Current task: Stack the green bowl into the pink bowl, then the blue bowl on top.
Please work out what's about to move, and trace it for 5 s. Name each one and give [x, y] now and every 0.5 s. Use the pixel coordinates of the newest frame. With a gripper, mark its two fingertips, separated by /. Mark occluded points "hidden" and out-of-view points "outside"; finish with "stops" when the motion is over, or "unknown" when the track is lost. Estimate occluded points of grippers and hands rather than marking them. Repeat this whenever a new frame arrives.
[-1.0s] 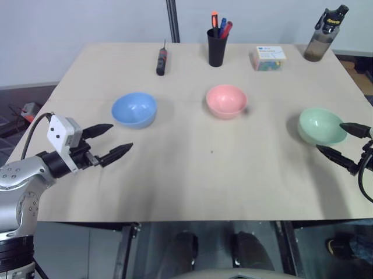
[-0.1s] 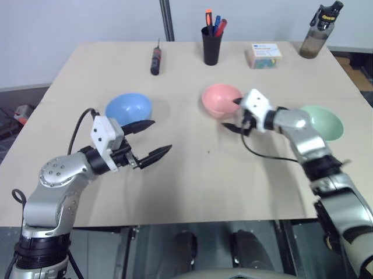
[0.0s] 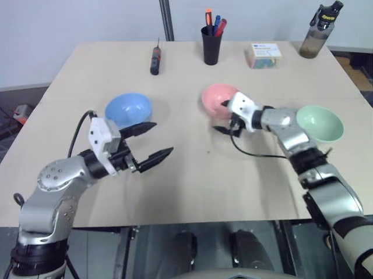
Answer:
pink bowl: [222, 101] [216, 100] [214, 116] [220, 130] [221, 133] stops
green bowl: [321, 125] [321, 125] [321, 125] [321, 125] [321, 125] [321, 120] [248, 94] [221, 131] stops
blue bowl: [128, 110] [128, 110] [129, 110] [132, 110] [132, 110] [132, 110] [132, 110] [132, 110] [132, 110] [157, 105] [191, 98]
left gripper: [157, 123]/[174, 148] [144, 118]/[165, 140] [140, 113]/[163, 134] [151, 109]/[171, 132] [164, 107]/[183, 130] [166, 108]/[184, 131] [154, 105]/[176, 124] [145, 105]/[168, 121] [127, 108]/[150, 124] [157, 113]/[168, 122] [189, 113]/[195, 120]
right gripper: [221, 103]/[212, 127] [211, 112]/[208, 124] [212, 126]/[210, 134] [224, 110]/[216, 135] [289, 117]/[273, 133] [296, 123]/[294, 126] [232, 108]/[229, 113] [210, 124]/[202, 149] [222, 91]/[209, 122] [253, 104]/[237, 135] [290, 120]/[269, 150]

